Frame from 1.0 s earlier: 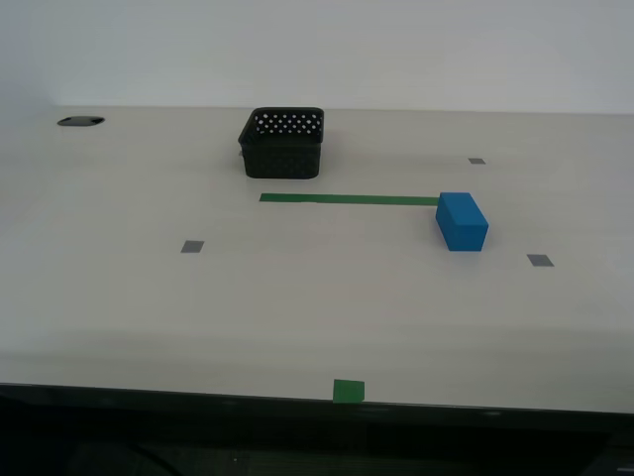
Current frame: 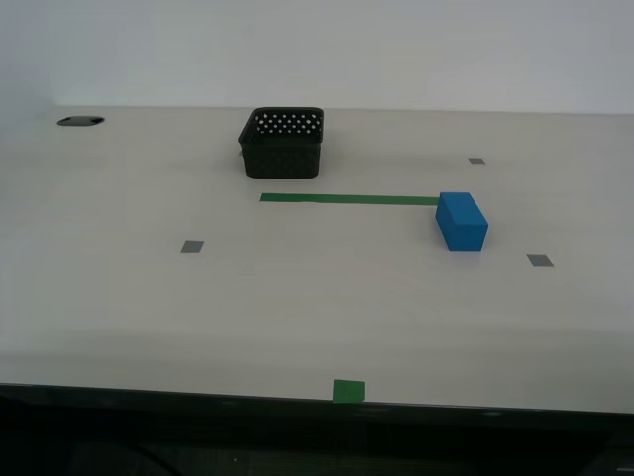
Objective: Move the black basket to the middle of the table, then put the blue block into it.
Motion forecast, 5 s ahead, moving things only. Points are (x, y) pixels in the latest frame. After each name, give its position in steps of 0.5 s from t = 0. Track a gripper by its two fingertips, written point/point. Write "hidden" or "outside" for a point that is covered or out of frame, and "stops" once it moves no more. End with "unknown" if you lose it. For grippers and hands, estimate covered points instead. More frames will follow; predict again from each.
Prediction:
black perforated basket: (281, 143) (281, 143) (281, 143) (281, 143) (281, 143) (281, 143) (281, 143) (281, 143) (282, 144) (296, 154) (337, 173)
left gripper: outside outside outside outside outside outside (231, 111)/(247, 113) (234, 142)/(252, 143) (245, 136)/(250, 137) (260, 141)/(265, 142) (299, 155)/(304, 156)

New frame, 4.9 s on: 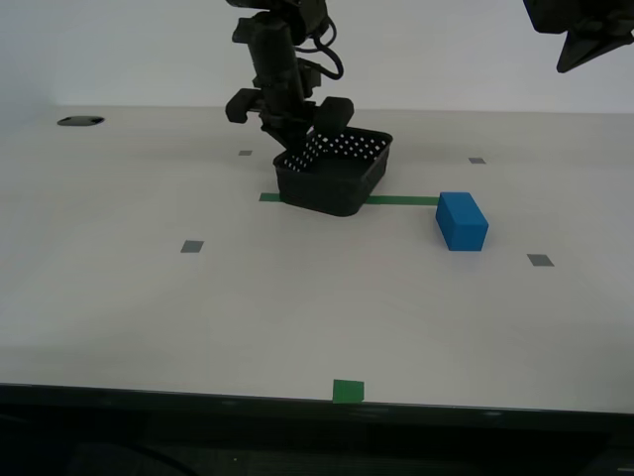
black perforated basket: (333, 171) (353, 182) (364, 193) (362, 201) stops
blue block: (462, 221) (462, 221) (462, 221) (462, 221) (462, 221) (462, 221) (459, 221) (465, 221) (455, 149) (408, 97) (374, 114)
left gripper: (296, 155)/(301, 156) (313, 158)/(318, 159) (318, 162)/(332, 164) (320, 127)/(348, 132) (149, 12)/(160, 14) (125, 9)/(130, 10) stops
right gripper: (558, 70)/(563, 72) (558, 70)/(563, 72) (558, 72)/(563, 74) (522, 86)/(527, 88) (482, 128)/(506, 132) (448, 213)/(493, 212) (434, 208)/(482, 203) (447, 239)/(491, 230) (435, 167)/(481, 156) (387, 114)/(432, 104) (355, 129)/(398, 121)

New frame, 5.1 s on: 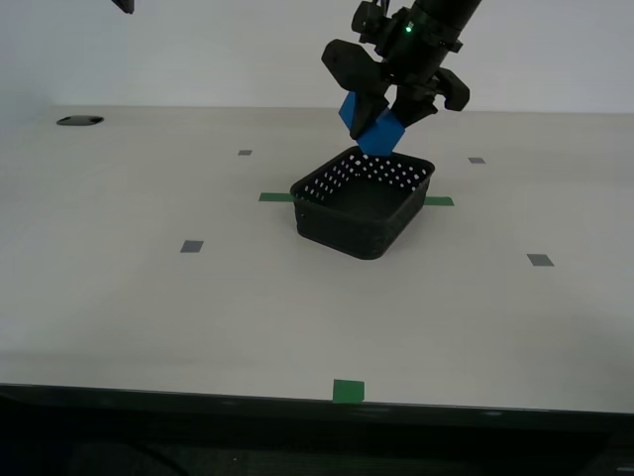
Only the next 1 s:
blue block: (371, 124) (377, 188) (377, 188)
right gripper: (353, 139)/(396, 130) (346, 137)/(387, 141) (343, 137)/(391, 141)

